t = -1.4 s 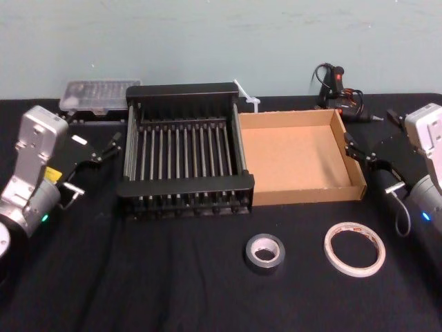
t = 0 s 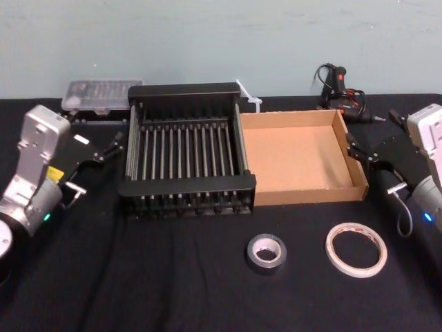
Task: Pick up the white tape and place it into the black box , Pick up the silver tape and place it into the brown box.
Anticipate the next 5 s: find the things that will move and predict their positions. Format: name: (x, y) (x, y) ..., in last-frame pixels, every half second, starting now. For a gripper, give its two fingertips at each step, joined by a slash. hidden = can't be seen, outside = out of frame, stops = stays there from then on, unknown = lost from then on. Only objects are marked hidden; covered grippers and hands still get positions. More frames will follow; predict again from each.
robot's right gripper: (353, 135)/(393, 115) (353, 135)/(393, 115) (363, 140)/(404, 120) (375, 179)/(413, 159) (368, 213)/(403, 192) (361, 226)/(394, 205) (356, 233)/(388, 213) (354, 236)/(386, 217) stops

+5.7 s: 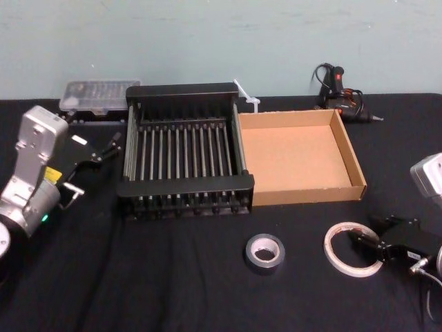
white tape roll: (356, 250) (350, 247) (350, 246) (347, 233) (337, 203) (312, 176) (282, 156) (257, 145) (236, 140) (215, 135) (214, 155)
robot's right gripper: (360, 234)/(377, 224) (369, 230)/(372, 228) (369, 230)/(372, 228) (366, 218)/(369, 216) (354, 185)/(358, 183) (327, 151)/(331, 149) (295, 133)/(298, 131) (261, 123)/(264, 121) (236, 118)/(240, 116) (230, 115)/(233, 112) (226, 117)/(235, 110)

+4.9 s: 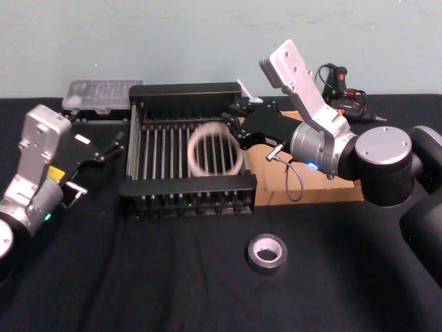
white tape roll: (215, 151) (212, 172) stops
robot's right gripper: (228, 116)/(235, 111) (220, 122)/(240, 105) (215, 127)/(246, 101) (228, 125)/(260, 100) (260, 149)/(292, 122) (278, 198)/(306, 169) (273, 228)/(299, 199) (269, 245)/(294, 217) (265, 248)/(290, 220) stops

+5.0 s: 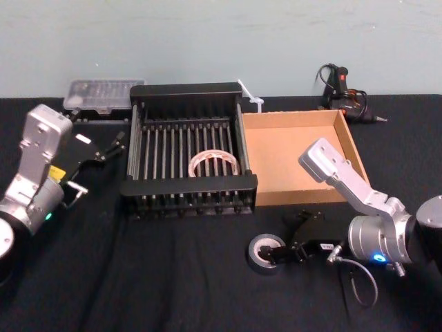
silver tape roll: (266, 254) (266, 254) (269, 249) (272, 243) (279, 222) (296, 175) (305, 153) (305, 154) (304, 157) (302, 164) (302, 167)
robot's right gripper: (265, 249)/(289, 222) (266, 247)/(287, 224) (273, 240)/(281, 231) (276, 237)/(281, 232) (285, 212)/(290, 207) (307, 162)/(313, 159) (319, 144)/(325, 142) (319, 145)/(325, 142) (315, 146)/(326, 142) (306, 150)/(334, 138) (315, 136)/(351, 123)

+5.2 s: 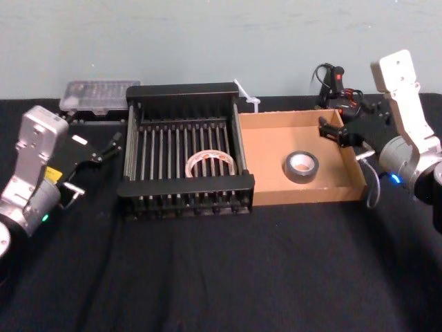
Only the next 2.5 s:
robot's right gripper: (330, 119)/(370, 105) (348, 127)/(391, 110) stops

